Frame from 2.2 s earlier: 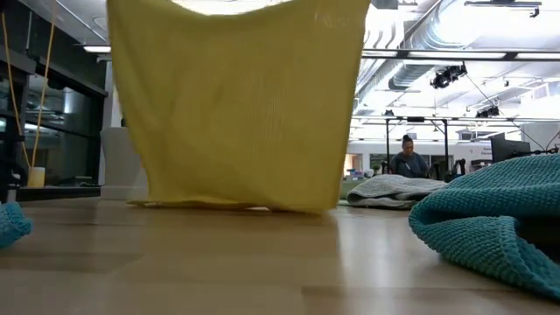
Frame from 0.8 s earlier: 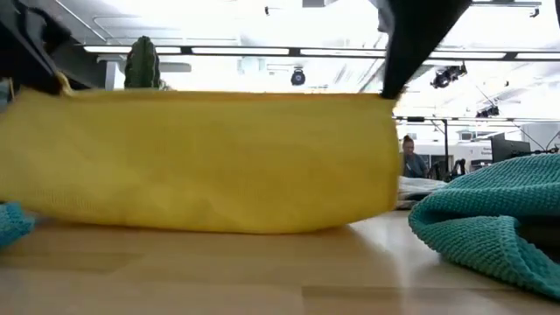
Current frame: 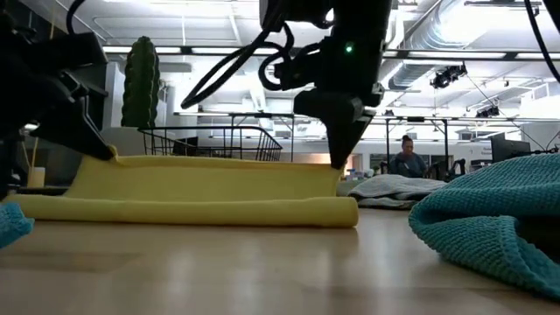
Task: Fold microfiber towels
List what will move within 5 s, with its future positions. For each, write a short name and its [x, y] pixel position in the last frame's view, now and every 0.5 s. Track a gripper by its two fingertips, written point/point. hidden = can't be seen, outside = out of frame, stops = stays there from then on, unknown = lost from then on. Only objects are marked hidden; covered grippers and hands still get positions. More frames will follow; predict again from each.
yellow microfiber towel: [200, 196] [201, 201] [201, 205] [201, 205] [201, 205] [201, 206] [202, 207] [205, 207] [206, 207] [217, 207] [217, 207]
robot's left gripper: [109, 140]/[109, 140] [124, 141]/[124, 142] [128, 94]/[119, 94] [119, 127]/[108, 128] [135, 151]/[135, 151] [147, 177]/[147, 177] [159, 160]/[159, 160] [154, 136]/[154, 136] [143, 183]/[143, 183] [141, 198]/[141, 198] [144, 195]/[144, 195]
robot's right gripper: [341, 165]/[341, 165] [335, 164]/[337, 162] [358, 140]/[360, 127] [366, 170]/[370, 161] [283, 152]/[283, 153] [291, 207]/[291, 207] [310, 222]/[310, 222] [310, 211]/[310, 211] [286, 134]/[286, 134] [290, 168]/[295, 170] [295, 185]/[298, 184]

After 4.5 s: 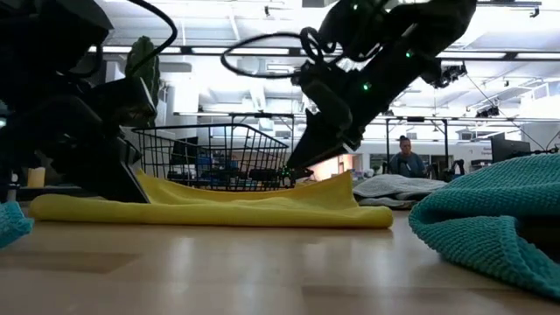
robot's left gripper: [141, 198]/[141, 198] [144, 195]/[144, 195] [144, 195]/[144, 195] [145, 194]/[145, 194] [151, 125]/[151, 125] [139, 142]/[140, 142] [138, 167]/[138, 166] [140, 167]/[140, 167] [132, 172]/[132, 172] [137, 169]/[137, 169] [147, 162]/[147, 162]
robot's right gripper: [290, 168]/[295, 170] [295, 185]/[298, 184] [297, 189]/[299, 188] [299, 190]/[300, 190] [299, 189]/[299, 189] [299, 189]/[299, 189] [299, 189]/[299, 189] [308, 191]/[308, 191] [327, 179]/[327, 179] [336, 169]/[336, 169] [337, 171]/[337, 171]

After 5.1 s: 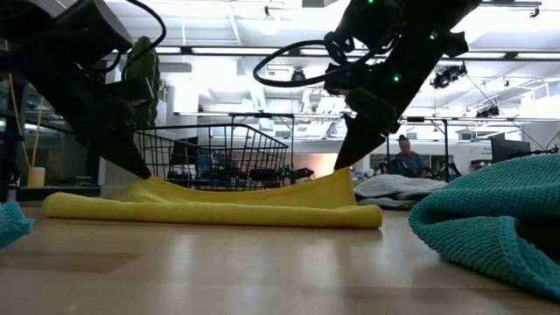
yellow microfiber towel: [221, 206] [220, 206] [219, 207] [216, 208] [204, 208] [191, 209] [169, 207] [160, 208] [176, 208] [200, 207] [225, 207]
robot's left gripper: [147, 162]/[148, 162] [161, 125]/[159, 121] [144, 152]/[139, 145] [121, 196]/[118, 194] [67, 202]/[65, 201] [110, 175]/[108, 174] [35, 188]/[34, 187] [61, 189]/[59, 188] [90, 185]/[89, 185] [106, 178]/[104, 178] [120, 146]/[120, 146]
robot's right gripper: [337, 170]/[338, 170] [335, 134]/[337, 137] [321, 163]/[322, 165] [322, 192]/[323, 192] [335, 196]/[335, 196] [327, 138]/[328, 138] [331, 148]/[331, 148] [277, 182]/[277, 182] [303, 210]/[303, 210] [335, 211]/[335, 211] [333, 174]/[333, 174]

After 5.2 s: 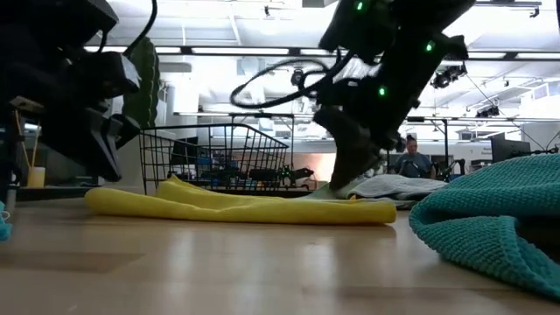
yellow microfiber towel: [235, 207] [228, 207] [228, 207] [231, 207] [232, 207] [232, 207] [233, 207] [237, 208] [226, 201] [230, 187] [238, 184]
robot's left gripper: [114, 161]/[114, 161] [91, 204]/[91, 204] [66, 189]/[66, 189] [93, 144]/[93, 144] [94, 141]/[71, 137] [88, 194]/[50, 196] [90, 201]/[55, 205] [83, 204]/[49, 208] [30, 201]/[28, 201] [93, 111]/[93, 111] [137, 136]/[137, 136]
robot's right gripper: [334, 192]/[334, 192] [333, 211]/[333, 211] [335, 209]/[335, 209] [327, 162]/[327, 162] [342, 160]/[340, 162] [359, 186]/[349, 185] [386, 202]/[366, 194] [400, 241]/[381, 229] [402, 217]/[401, 217] [377, 171]/[377, 171] [366, 165]/[366, 165]

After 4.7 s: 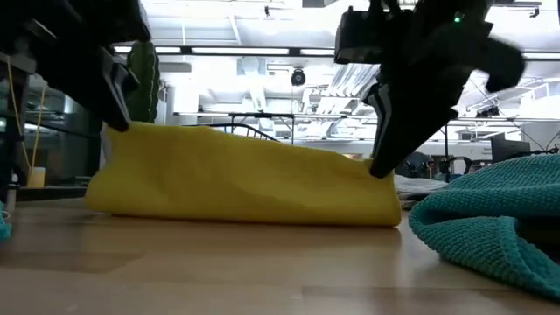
yellow microfiber towel: [238, 181] [239, 187] [237, 193] [234, 199] stops
robot's left gripper: [128, 110]/[128, 110] [133, 146]/[133, 146] [135, 146]/[134, 146] [149, 133]/[142, 135] [141, 140]/[129, 136] [147, 150]/[139, 148] [133, 175]/[126, 175] [141, 170]/[134, 172] [160, 132]/[152, 132] [164, 110]/[154, 106] [143, 137]/[132, 132]
robot's right gripper: [377, 174]/[377, 174] [358, 164]/[358, 164] [354, 168]/[354, 168] [345, 160]/[348, 150] [359, 175]/[362, 168] [335, 156]/[336, 155] [334, 156]/[335, 155] [334, 156]/[335, 154] [334, 156]/[335, 154] [325, 144]/[329, 143] [322, 139]/[328, 142]

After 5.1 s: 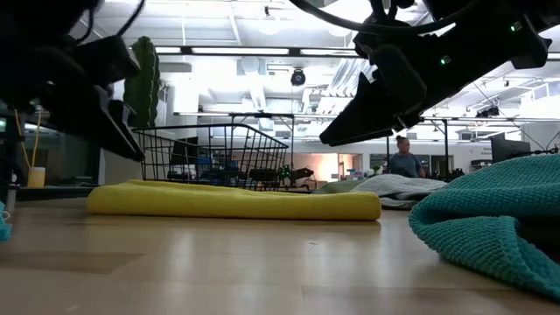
yellow microfiber towel: [233, 201] [233, 201] [233, 201] [233, 201] [239, 201] [270, 199] [302, 197] [322, 197] [325, 198] [328, 200] [329, 200]
robot's left gripper: [139, 141]/[129, 136] [70, 170]/[69, 170] [77, 197]/[77, 197] [78, 196]/[78, 196] [82, 195]/[82, 195] [89, 193]/[89, 193] [115, 182]/[115, 182] [141, 194]/[141, 194] [165, 198]/[165, 198] [161, 200]/[161, 200] [160, 201]/[160, 201]
robot's right gripper: [322, 139]/[328, 142] [322, 139]/[329, 144] [384, 180]/[402, 186] [345, 180]/[368, 202] [340, 204]/[366, 225] [355, 218]/[361, 223] [385, 211]/[385, 211] [427, 164]/[427, 164] [434, 185]/[434, 185] [429, 198]/[444, 201] [421, 218]/[447, 222]

